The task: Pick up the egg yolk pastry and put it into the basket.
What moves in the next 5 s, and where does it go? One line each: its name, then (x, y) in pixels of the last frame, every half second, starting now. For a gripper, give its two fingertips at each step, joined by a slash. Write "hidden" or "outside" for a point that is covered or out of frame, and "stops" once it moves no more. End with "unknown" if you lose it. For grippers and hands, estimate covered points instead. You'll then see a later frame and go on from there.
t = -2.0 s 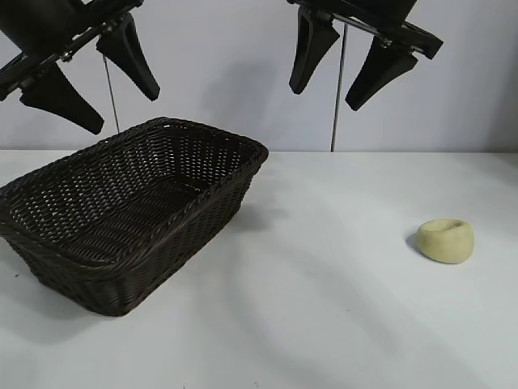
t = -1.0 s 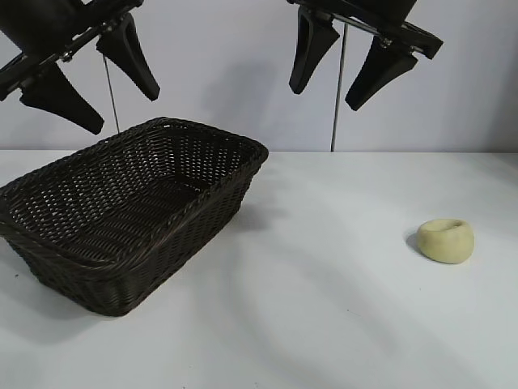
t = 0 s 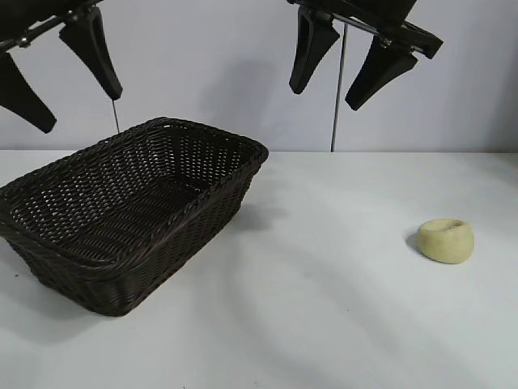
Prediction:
dark wicker basket: (129, 212) (129, 212) (129, 212) (129, 212) (129, 212) (154, 198) (179, 183) (201, 176) (207, 197) (214, 218) (219, 227)
robot's left gripper: (28, 133)/(80, 115) outside/(38, 196) outside/(43, 208) (1, 267)/(50, 231) (27, 305)/(64, 274) (52, 289)/(60, 282) (80, 224)/(89, 218) (95, 213)/(103, 208) (116, 212)/(123, 210) (122, 236)/(129, 233) (113, 227)/(151, 216)

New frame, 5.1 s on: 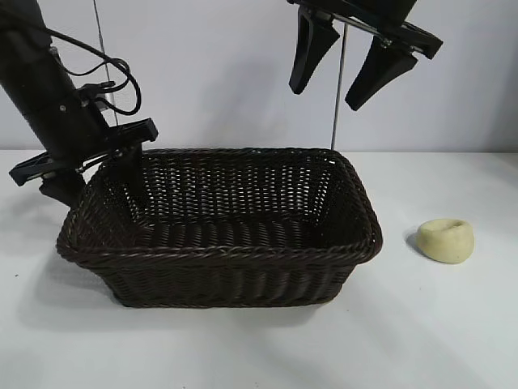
pale yellow egg yolk pastry: (446, 241) (446, 241) (446, 241) (446, 241) (446, 241) (446, 241) (446, 241) (450, 241) (448, 204) (436, 128) (381, 108)
robot's left gripper: (114, 222)/(153, 210) (86, 150)/(128, 137) (103, 138)/(145, 113) (123, 148)/(163, 122) stops
robot's right gripper: (301, 103)/(338, 115) (301, 103)/(339, 115) (301, 103)/(339, 115) (303, 104)/(341, 115) (374, 108)/(412, 114) (420, 153)/(458, 159) (429, 219)/(468, 223) (439, 258)/(463, 259) (443, 200)/(446, 201) (427, 113)/(430, 114) (311, 129)/(313, 129)

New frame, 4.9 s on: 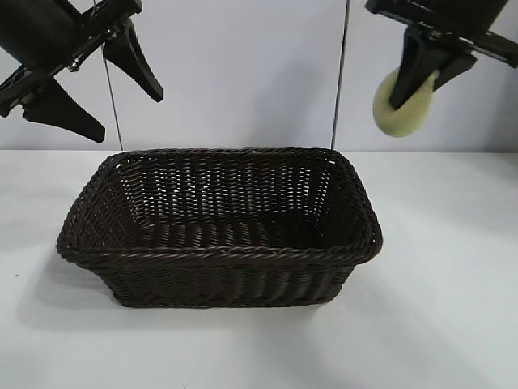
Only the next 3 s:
pale yellow egg yolk pastry: (402, 102) (277, 141) (259, 196) (255, 238) stops
robot's right gripper: (333, 125)/(336, 125) (257, 188)/(259, 188) (245, 199)/(267, 201) (237, 202)/(280, 206) (237, 201)/(280, 205) (307, 116)/(349, 127) (328, 106)/(371, 118)

